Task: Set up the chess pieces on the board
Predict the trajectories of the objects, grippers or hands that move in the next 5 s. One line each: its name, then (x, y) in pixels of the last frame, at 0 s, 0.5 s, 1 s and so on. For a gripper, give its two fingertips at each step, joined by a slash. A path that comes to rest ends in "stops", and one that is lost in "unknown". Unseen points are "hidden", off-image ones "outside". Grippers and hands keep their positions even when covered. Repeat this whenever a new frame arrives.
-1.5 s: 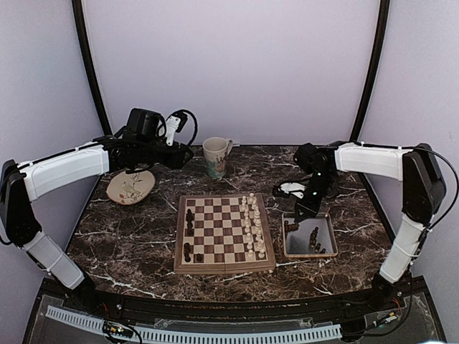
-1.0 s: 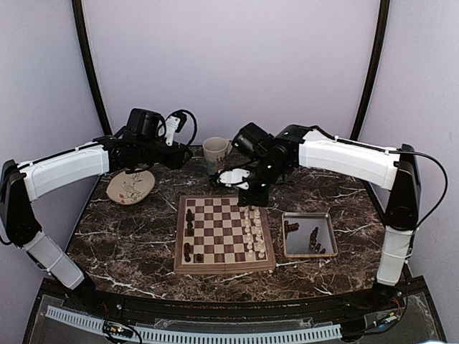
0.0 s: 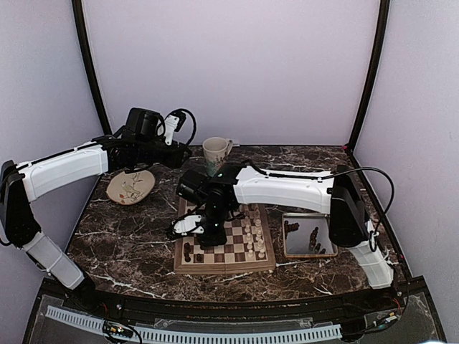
dark chess bishop: (313, 239) (313, 239) (313, 239) (313, 239) (313, 239) (313, 239) (313, 239) (313, 239) (313, 239) (308, 235) (298, 222)
dark chess pawn: (312, 244) (312, 244) (312, 244) (312, 244) (312, 244) (312, 244) (312, 244) (312, 244) (312, 244) (308, 243) (303, 241)
robot's right gripper: (204, 248)/(203, 245) (202, 250)/(201, 247) (201, 251)/(200, 246) (200, 251)/(199, 245) (207, 246)/(206, 238) (278, 218)/(279, 211) (313, 232)/(315, 226) (314, 235)/(315, 231) (314, 237)/(315, 234) (308, 231)/(309, 229) (302, 223)/(303, 222)

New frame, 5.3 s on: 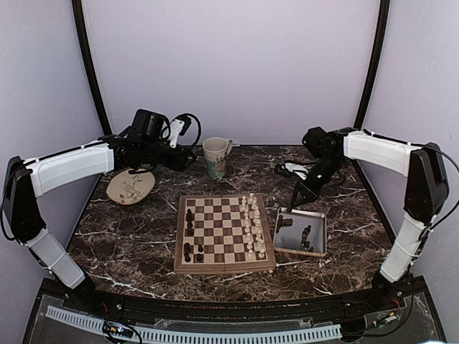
dark chess bishop: (290, 208) (232, 211) (220, 235) (218, 236) (217, 236) (217, 236) (217, 236) (212, 234) (197, 233) (189, 233) (189, 236)
robot's left gripper: (184, 154)/(196, 159) (181, 153)/(193, 158) (179, 152)/(192, 156) (192, 152)/(203, 158) (213, 213)/(220, 222) (215, 228)/(220, 235) (216, 231)/(218, 235) (212, 230)/(213, 233) (188, 230)/(190, 232) (188, 229)/(190, 231) (187, 233)/(189, 235)
robot's right gripper: (292, 206)/(293, 204) (234, 209)/(234, 207) (220, 234)/(220, 228) (252, 212)/(253, 205) (301, 205)/(304, 199) (299, 200)/(302, 193) (299, 201)/(302, 195) (298, 203)/(301, 197) stops

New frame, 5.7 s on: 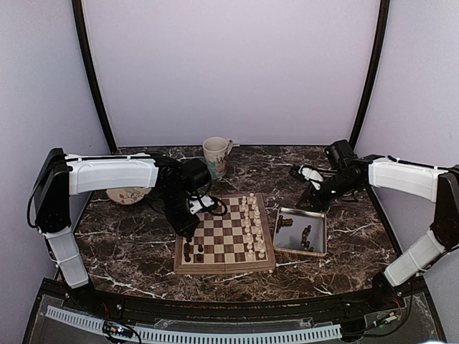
dark chess pawn: (308, 229) (308, 229) (308, 229) (308, 229) (308, 228) (307, 228) (303, 224) (279, 207) (246, 201) (210, 228) (200, 237)
robot's left gripper: (186, 232)/(190, 238) (193, 209)/(199, 216) (215, 163)/(226, 172) (217, 175)/(228, 183) (219, 176)/(229, 184) (219, 176)/(229, 184) (220, 177)/(230, 185) (219, 175)/(229, 184) (178, 142)/(192, 147) (171, 138)/(186, 142) (170, 138)/(185, 141)
robot's right gripper: (298, 206)/(301, 201) (300, 203)/(304, 197) (310, 205)/(314, 198) (313, 225)/(316, 220) (310, 228)/(313, 224) (307, 226)/(310, 223) (307, 222)/(308, 220) (298, 202)/(299, 201) (245, 200)/(245, 197) (205, 228)/(206, 225) (200, 236)/(200, 233)

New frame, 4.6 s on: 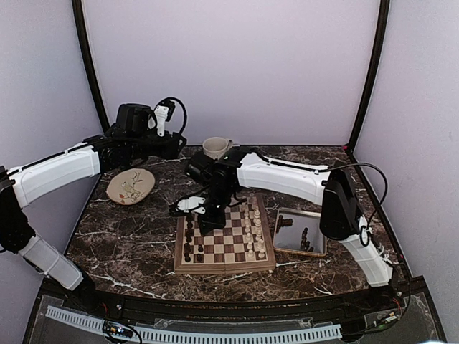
dark chess pawn: (305, 232) (305, 232) (305, 232) (305, 232) (305, 232) (305, 232) (305, 232) (303, 229) (301, 223) (283, 205) (245, 208)
robot's left gripper: (170, 138)/(185, 141) (170, 138)/(185, 141) (171, 139)/(185, 142) (172, 140)/(186, 144) (173, 143)/(187, 146) (177, 147)/(191, 151) (181, 152)/(195, 156) (183, 153)/(196, 156) (184, 154)/(198, 157) (184, 154)/(198, 157) (174, 144)/(190, 147)
robot's right gripper: (203, 233)/(203, 230) (199, 237)/(199, 234) (198, 242)/(198, 238) (199, 243)/(199, 236) (206, 227)/(206, 218) (281, 218)/(283, 211) (307, 233)/(309, 227) (304, 233)/(305, 230) (301, 222)/(302, 220) (285, 199)/(286, 197) (243, 208)/(244, 206)

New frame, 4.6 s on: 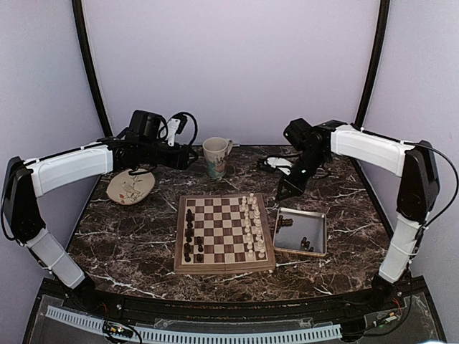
dark chess pawn: (278, 200) (233, 211) (211, 221) (202, 228) (200, 231) stops
robot's left gripper: (183, 153)/(197, 157) (171, 141)/(188, 144) (167, 137)/(184, 140) (166, 136)/(183, 139) (166, 136)/(183, 140) (167, 137)/(183, 140) (167, 137)/(184, 140) (167, 137)/(184, 140) (168, 137)/(185, 141) (176, 147)/(192, 151) (182, 153)/(196, 157)
robot's right gripper: (278, 199)/(279, 197) (235, 211)/(235, 208) (212, 220)/(212, 217) (203, 229)/(204, 227) (200, 231)/(200, 229) (199, 234)/(199, 231) (199, 234)/(199, 229) (200, 235)/(201, 228) (216, 235)/(216, 228) (264, 207)/(266, 200) (301, 228)/(303, 223)

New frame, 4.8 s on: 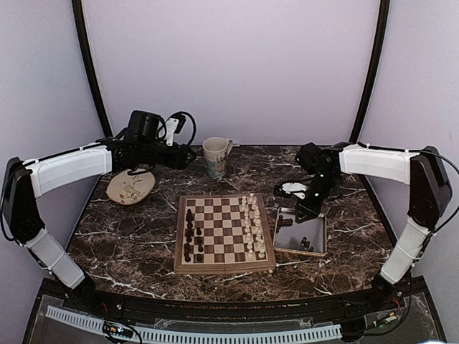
dark chess pawn: (303, 241) (303, 241) (303, 241) (304, 240) (298, 229) (262, 216) (223, 217) (204, 224) (200, 224) stops
robot's left gripper: (181, 152)/(195, 156) (182, 153)/(197, 157) (183, 153)/(197, 157) (183, 154)/(197, 158) (183, 154)/(197, 158) (181, 154)/(196, 158) (173, 148)/(190, 152) stops
robot's right gripper: (297, 221)/(299, 216) (302, 234)/(304, 228) (304, 239)/(306, 234) (305, 237)/(307, 233) (300, 226)/(301, 225) (273, 200)/(273, 198) (217, 225)/(218, 222) (206, 224)/(207, 222) (202, 223)/(202, 221) (200, 224)/(201, 218) (208, 223)/(209, 215)

